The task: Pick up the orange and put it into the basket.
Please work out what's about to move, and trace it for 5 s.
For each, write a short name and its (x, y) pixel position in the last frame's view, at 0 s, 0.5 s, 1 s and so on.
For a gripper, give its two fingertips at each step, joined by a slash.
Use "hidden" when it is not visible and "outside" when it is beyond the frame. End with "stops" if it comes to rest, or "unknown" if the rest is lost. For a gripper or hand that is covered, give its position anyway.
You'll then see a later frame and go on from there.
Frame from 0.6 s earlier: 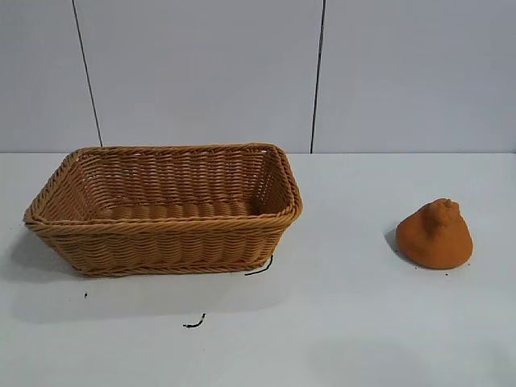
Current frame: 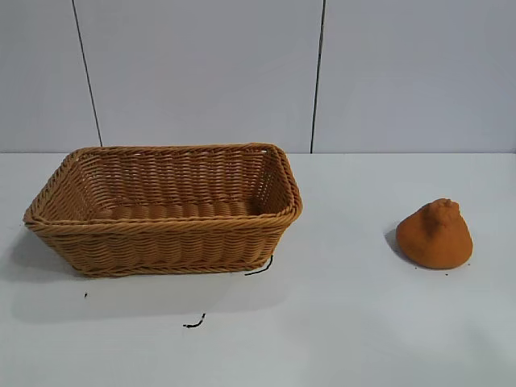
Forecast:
orange with knobby top: (435, 235) (435, 235) (435, 235) (435, 235) (436, 229) (440, 173) (439, 77) (291, 77) (179, 122) (179, 178) (182, 202)
black robot gripper: outside outside (436, 148)/(514, 151) (418, 205)/(494, 209) (419, 229)/(474, 228) (436, 173)/(467, 159) (434, 78)/(468, 62) (286, 79)/(318, 61) (173, 126)/(205, 113) (164, 177)/(204, 167) (163, 131)/(235, 127)

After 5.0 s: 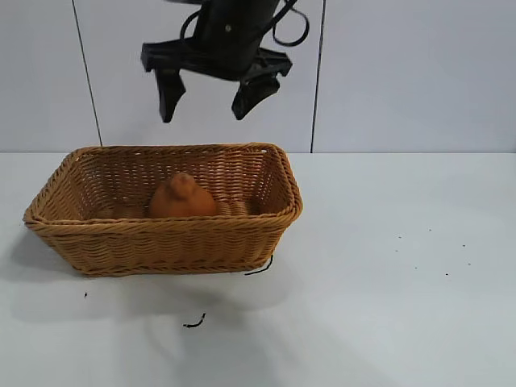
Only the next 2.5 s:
black robot gripper: (166, 123)/(239, 119) (303, 113)/(374, 110) (383, 108)/(454, 107) (433, 132)/(487, 133) (488, 165)/(514, 165) outside

